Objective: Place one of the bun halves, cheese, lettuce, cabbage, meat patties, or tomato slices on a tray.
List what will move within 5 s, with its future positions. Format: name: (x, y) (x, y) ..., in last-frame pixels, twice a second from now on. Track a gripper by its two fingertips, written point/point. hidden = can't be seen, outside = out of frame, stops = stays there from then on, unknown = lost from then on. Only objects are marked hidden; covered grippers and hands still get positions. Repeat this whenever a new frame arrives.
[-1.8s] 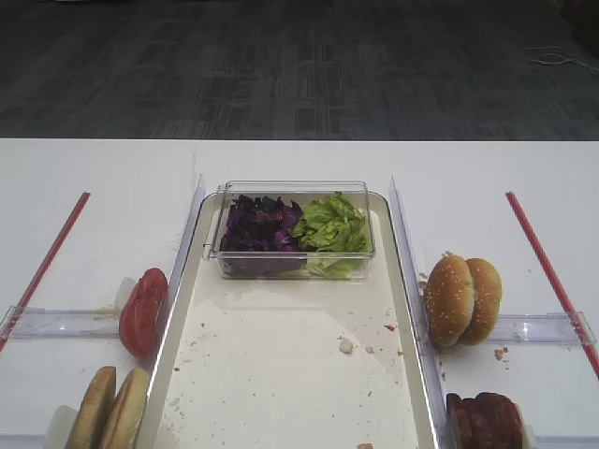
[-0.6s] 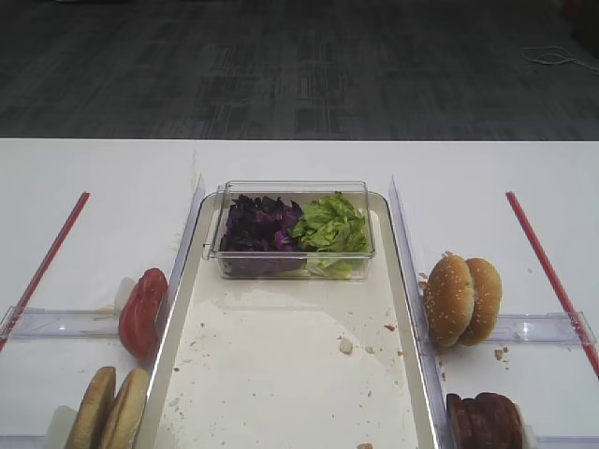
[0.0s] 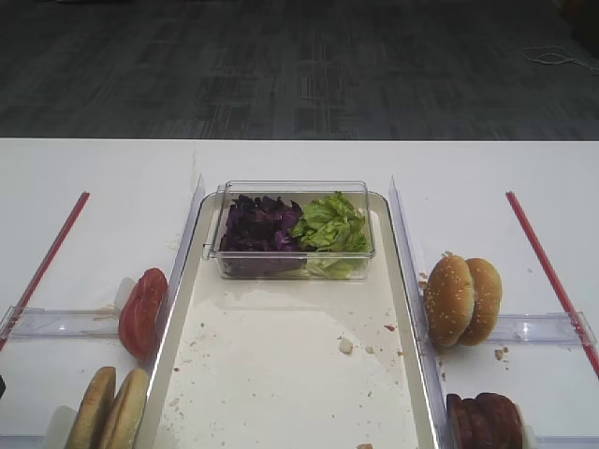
plain bun half with pale cut face: (124, 414) (124, 414) (124, 414) (124, 414) (124, 414) (124, 414) (124, 414) (124, 415) (117, 417) (109, 418) (102, 417)
plain bun half with golden crust: (92, 413) (92, 413) (92, 413) (92, 413) (89, 414) (86, 414) (80, 415) (82, 415) (84, 416) (82, 416) (76, 415)
robot's left gripper: outside outside/(25, 361) (47, 393)/(116, 392) (90, 443)/outside (110, 424)/(179, 433) (113, 430)/(172, 443) (108, 420)/(158, 434) (108, 417)/(149, 428) (108, 423)/(136, 432) (109, 416)/(125, 421) (106, 414)/(119, 418)

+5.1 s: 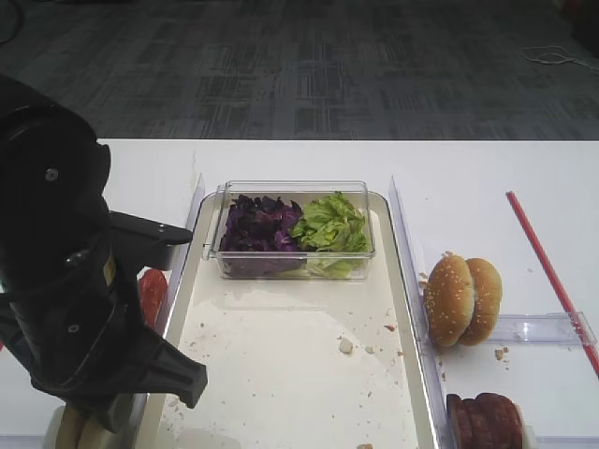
plain bun half with pale cut face: (101, 417) (105, 416) (136, 393) (179, 360) (229, 339) (269, 329) (277, 346) (276, 360) (279, 351) (274, 347) (274, 347)
plain bun half with golden crust: (76, 415) (80, 414) (109, 417) (118, 420) stops
robot's left gripper: (105, 415)/(118, 419) (109, 414)/(121, 418) (139, 376)/(152, 379) (184, 333)/(196, 336) (216, 331)/(227, 335) (265, 308)/(273, 306) (261, 348)/(267, 346) (261, 351)/(267, 350) (262, 340)/(269, 339) (252, 338)/(258, 338) (251, 337)/(259, 338)

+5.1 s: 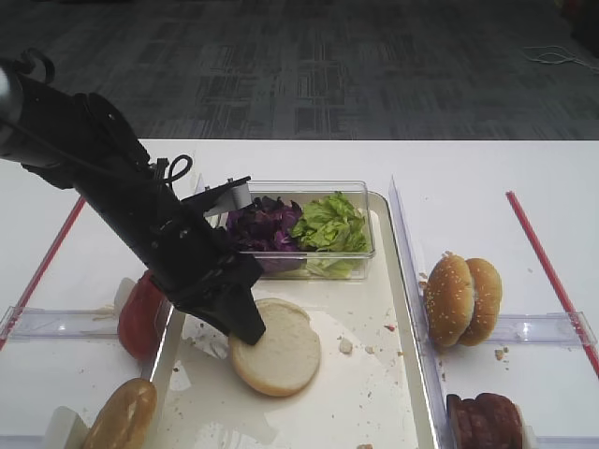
plain bun half with pale cut face: (274, 347) (292, 365) stops
robot's left gripper: (249, 337)/(259, 338) (237, 337)/(259, 339) (236, 336)/(259, 338) (231, 281)/(264, 293) (203, 238)/(239, 260) (165, 221)/(202, 243) (76, 199)/(118, 212) (24, 195)/(69, 204) outside/(47, 214) outside outside

